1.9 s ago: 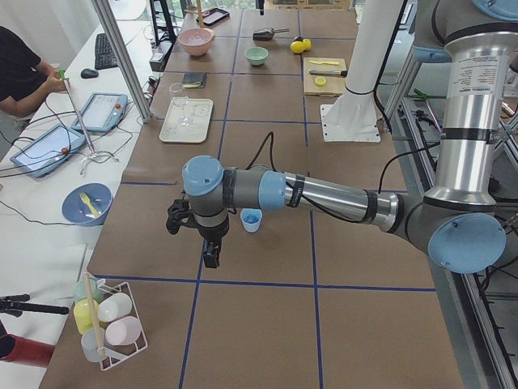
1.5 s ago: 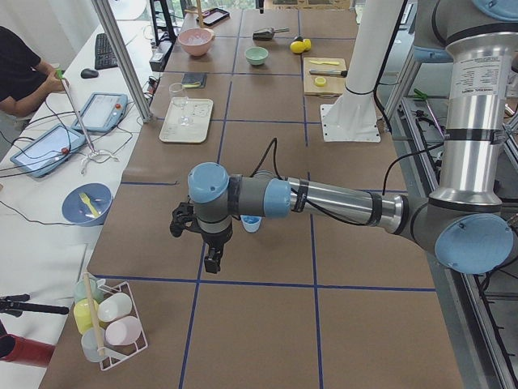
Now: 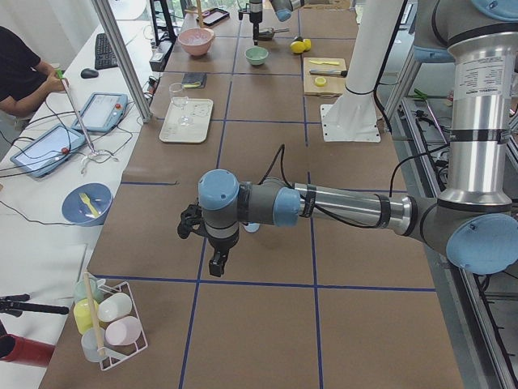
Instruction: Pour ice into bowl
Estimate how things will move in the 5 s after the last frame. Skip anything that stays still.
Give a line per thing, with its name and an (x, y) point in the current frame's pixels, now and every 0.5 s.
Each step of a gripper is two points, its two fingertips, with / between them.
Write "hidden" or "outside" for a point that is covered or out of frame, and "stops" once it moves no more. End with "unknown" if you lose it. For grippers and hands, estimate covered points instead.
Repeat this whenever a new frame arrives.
green bowl: (257, 56) (257, 56) (256, 58) (255, 68) (253, 77) (258, 95) (262, 113) (264, 124) stops
robot's left gripper: (221, 272)/(232, 244) (220, 270)/(231, 242) (220, 268)/(231, 241) (220, 268)/(231, 240) (219, 259)/(231, 232) (219, 252)/(232, 226) (219, 251)/(232, 225) (220, 247)/(232, 222) (221, 245)/(234, 220) (224, 238)/(237, 214) (234, 226)/(245, 204)
robot's right gripper: (256, 44)/(256, 37) (254, 53)/(255, 47) (255, 54)/(256, 52) (254, 55)/(254, 55) (255, 74)/(255, 74) (263, 104)/(263, 103) (267, 118)/(268, 117) (267, 122)/(267, 122) (265, 123)/(267, 121) (256, 96)/(263, 93) (248, 72)/(256, 69)

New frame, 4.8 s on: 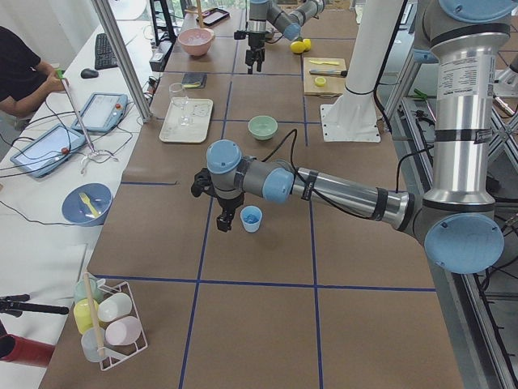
robot's left gripper: (228, 229)/(240, 206) (247, 228)/(255, 206) (259, 221)/(264, 199) (260, 222)/(266, 202) (264, 225)/(267, 206) (264, 222)/(265, 202) (262, 226)/(262, 206) (259, 227)/(259, 207) (255, 228)/(255, 209) stops

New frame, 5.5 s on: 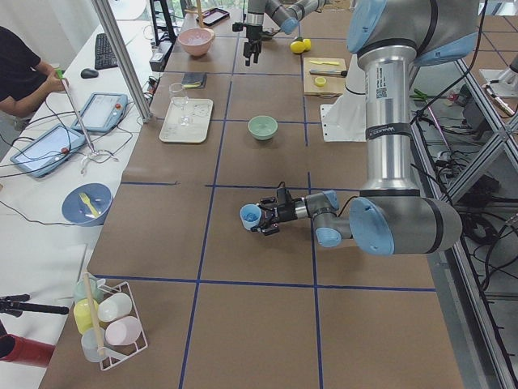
light blue cup: (251, 217) (251, 217) (250, 217) (249, 214) (247, 210) (250, 190) (255, 161) (259, 133) (266, 123) (264, 124) (261, 127)
robot's left gripper: (251, 229)/(251, 210) (248, 231)/(247, 212) (246, 232)/(245, 214) (244, 231)/(243, 215) (241, 225)/(241, 211) (240, 196)/(243, 184) (239, 167)/(243, 158) (249, 145)/(254, 139) (257, 130)/(262, 129) (257, 126)/(262, 134) (253, 125)/(257, 137)
robot's right gripper: (247, 68)/(255, 65) (247, 68)/(255, 65) (247, 68)/(255, 65) (248, 68)/(255, 65) (247, 68)/(255, 65) (247, 66)/(255, 64) (249, 62)/(256, 60) (248, 59)/(256, 56) stops

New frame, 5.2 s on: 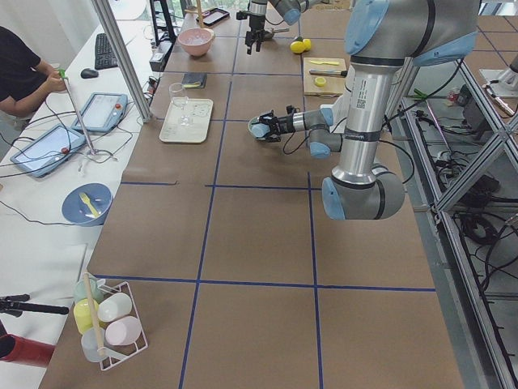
light blue cup: (260, 129) (259, 129) (258, 128) (256, 121) (256, 130) (257, 155) (258, 183) (256, 195) (255, 207) (252, 216) (249, 216)
robot's left gripper: (251, 123)/(255, 136) (250, 123)/(254, 137) (250, 123)/(254, 136) (248, 115)/(252, 126) (247, 135)/(252, 136) (250, 167)/(254, 158) (252, 199)/(254, 187) (253, 221)/(254, 208) (251, 228)/(252, 215) (245, 229)/(246, 215) (239, 228)/(240, 215)

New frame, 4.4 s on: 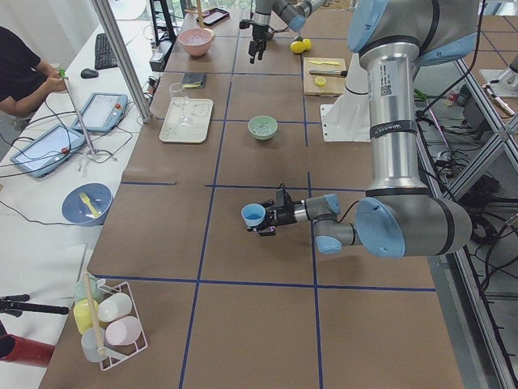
robot's left gripper: (248, 228)/(248, 215) (240, 228)/(241, 214) (239, 229)/(240, 216) (239, 229)/(240, 216) (239, 229)/(240, 216) (240, 229)/(241, 215) (243, 231)/(245, 213) (250, 230)/(253, 212) (260, 231)/(265, 213) (269, 235)/(279, 218) (267, 247)/(280, 230)
robot's right gripper: (252, 65)/(259, 62) (252, 66)/(259, 62) (252, 66)/(259, 63) (252, 66)/(259, 63) (252, 66)/(259, 63) (252, 66)/(259, 63) (252, 66)/(259, 63) (251, 66)/(258, 63) (251, 67)/(258, 63) (254, 72)/(261, 68) (264, 90)/(271, 85)

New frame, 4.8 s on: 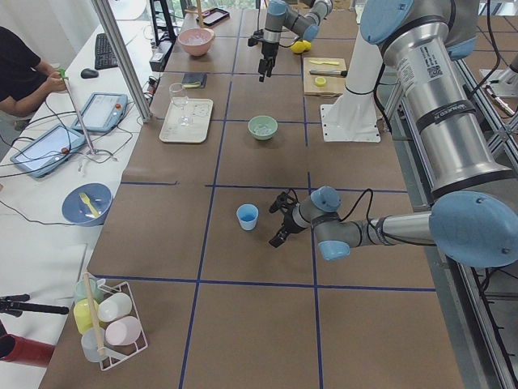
green bowl: (262, 127) (262, 127) (262, 127) (262, 126) (262, 116) (261, 106) (261, 95) (265, 77) (268, 59) stops
robot's left gripper: (271, 242)/(283, 226) (257, 254)/(270, 234) (246, 261)/(258, 238) (245, 268)/(256, 244) (242, 268)/(253, 245) stops
robot's right gripper: (260, 82)/(267, 77) (268, 103)/(274, 96) (268, 116)/(274, 108) (265, 122)/(271, 114) (262, 125)/(267, 120) (265, 121)/(265, 121) (265, 93)/(265, 93) (266, 66)/(267, 66) (268, 56)/(268, 55) stops

